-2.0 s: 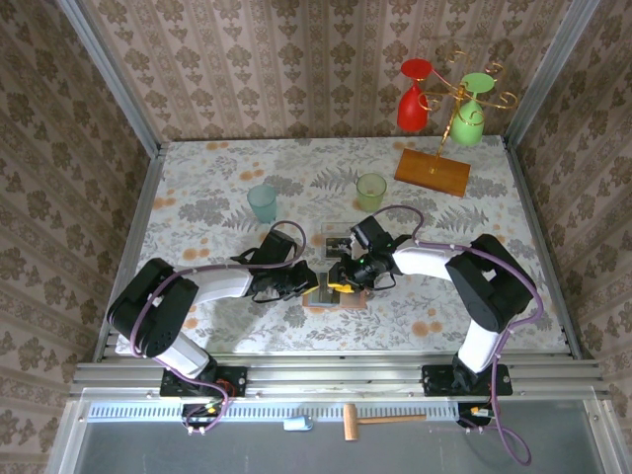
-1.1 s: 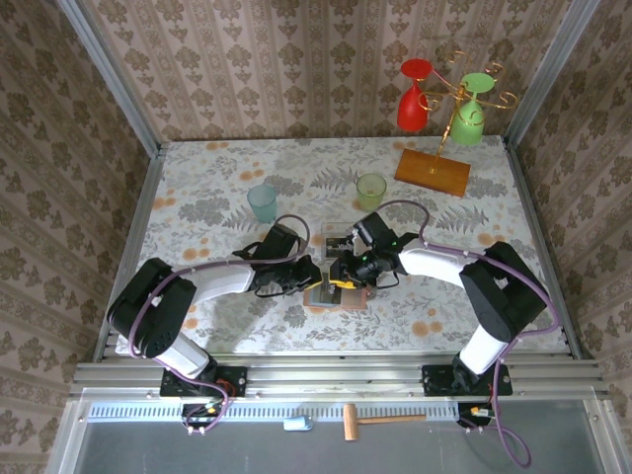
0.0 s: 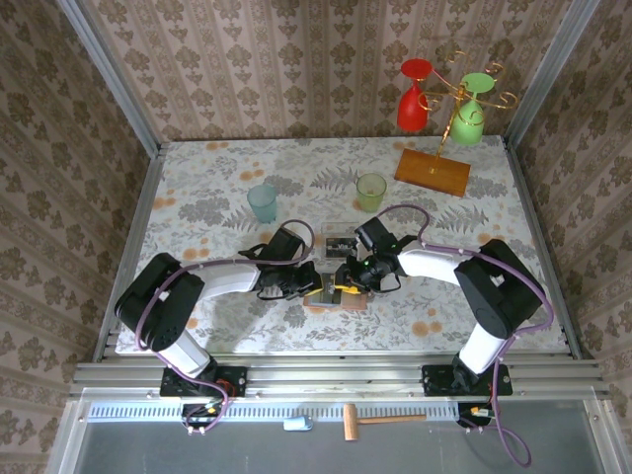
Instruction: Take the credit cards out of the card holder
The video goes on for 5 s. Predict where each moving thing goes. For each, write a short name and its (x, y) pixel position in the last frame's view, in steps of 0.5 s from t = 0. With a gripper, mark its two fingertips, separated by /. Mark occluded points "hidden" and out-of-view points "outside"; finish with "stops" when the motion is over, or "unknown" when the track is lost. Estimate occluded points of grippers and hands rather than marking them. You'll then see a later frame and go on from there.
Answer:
black VIP credit card: (330, 289) (330, 289) (330, 289) (330, 289) (330, 289) (333, 289) (340, 289) (344, 288) (344, 287) (343, 286) (345, 280)
robot's right gripper: (337, 285)/(344, 288) (338, 287)/(345, 290) (338, 287)/(344, 289) (338, 287)/(342, 289) (338, 287)/(340, 288) (342, 286)/(343, 286) (352, 286)/(352, 286) (355, 285)/(356, 285) (351, 283)/(354, 284) (349, 285)/(351, 286) (350, 278)/(351, 278)

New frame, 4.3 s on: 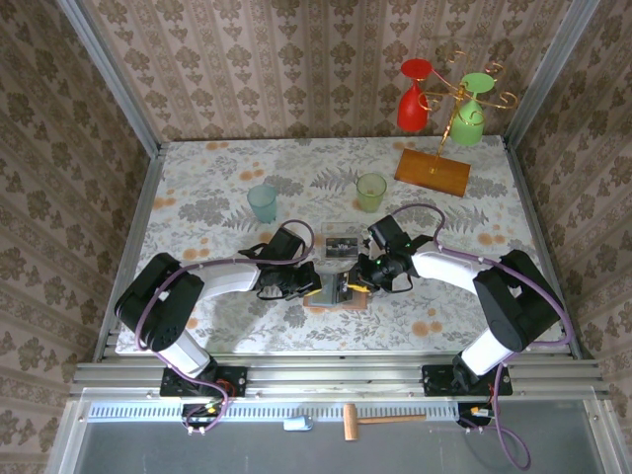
black VIP credit card: (343, 286) (343, 284) (347, 272) (350, 257) (351, 247) (344, 243) (344, 241) (343, 238) (343, 241) stops
robot's left gripper: (319, 289)/(320, 288) (319, 289)/(320, 288) (318, 288)/(320, 287) (316, 279)/(318, 278) (298, 279)/(301, 278) (285, 279)/(288, 277) (279, 277)/(282, 275) (275, 275)/(277, 273) (274, 276)/(277, 274) (275, 276)/(278, 273) (294, 277)/(297, 275)
robot's right gripper: (349, 284)/(352, 286) (349, 283)/(350, 283) (353, 272)/(353, 272) (354, 255)/(354, 255) (357, 246)/(357, 246) (351, 239)/(351, 239) (344, 234)/(344, 234) (344, 232)/(344, 232) (348, 240)/(348, 240) (349, 241)/(349, 237) (348, 237)/(350, 232)

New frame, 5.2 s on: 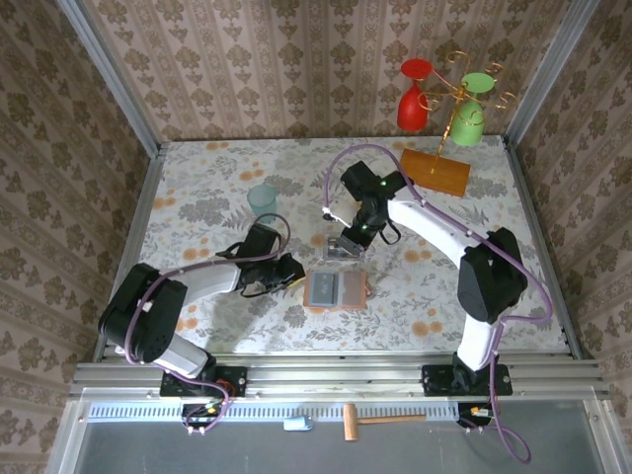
robot's left gripper: (301, 277)/(304, 275) (308, 286)/(311, 284) (309, 284)/(312, 282) (307, 286)/(309, 285) stops
robot's right gripper: (347, 248)/(350, 243) (338, 259)/(342, 255) (339, 263)/(342, 263) (334, 270)/(336, 270) (332, 273)/(334, 274) (328, 285)/(333, 287) (322, 285)/(330, 288) (323, 288)/(332, 291) (324, 287)/(333, 289) stops

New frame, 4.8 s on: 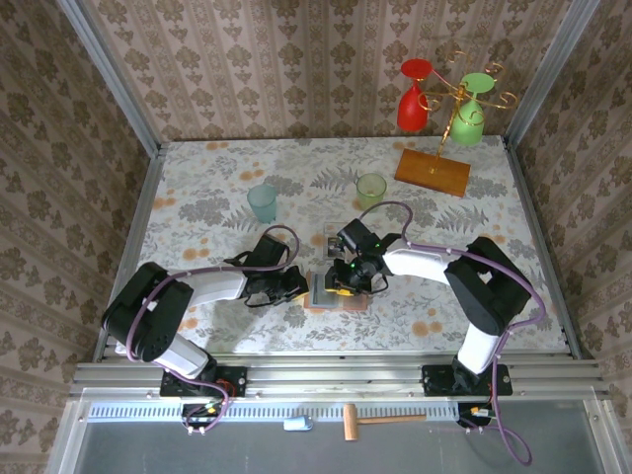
robot's left gripper: (305, 291)/(307, 290) (307, 285)/(310, 283) (314, 284)/(318, 281) (317, 284)/(321, 281) (319, 284)/(323, 282) (320, 284)/(323, 281) (322, 280)/(325, 278) (331, 276)/(334, 273) (337, 279)/(340, 277) (345, 278)/(350, 275) (345, 280)/(355, 274)
robot's right gripper: (329, 288)/(338, 291) (329, 287)/(338, 290) (329, 286)/(338, 289) (329, 287)/(338, 289) (330, 286)/(338, 289) (330, 279)/(339, 282) (340, 269)/(349, 272) (348, 270)/(357, 274) (355, 269)/(364, 273) (359, 270)/(369, 275) (361, 269)/(370, 274)

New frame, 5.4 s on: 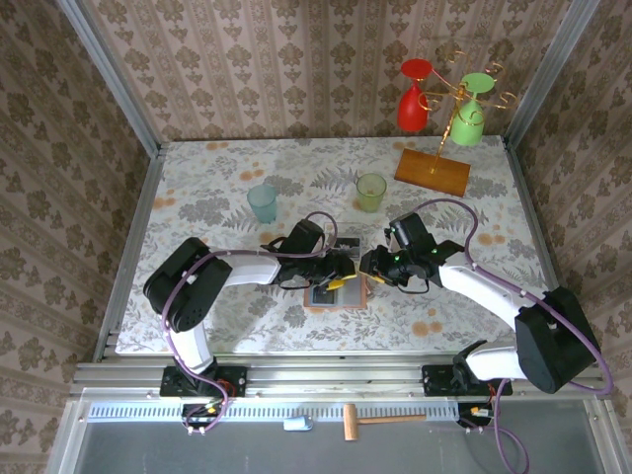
robot's left gripper: (345, 281)/(356, 274) (342, 275)/(353, 268) (328, 269)/(337, 262) (316, 281)/(324, 276) (317, 283)/(320, 280) (315, 287)/(317, 286) stops
robot's right gripper: (361, 269)/(371, 274) (360, 271)/(370, 276) (355, 271)/(364, 275) (340, 272)/(348, 276) (331, 283)/(339, 286) stops

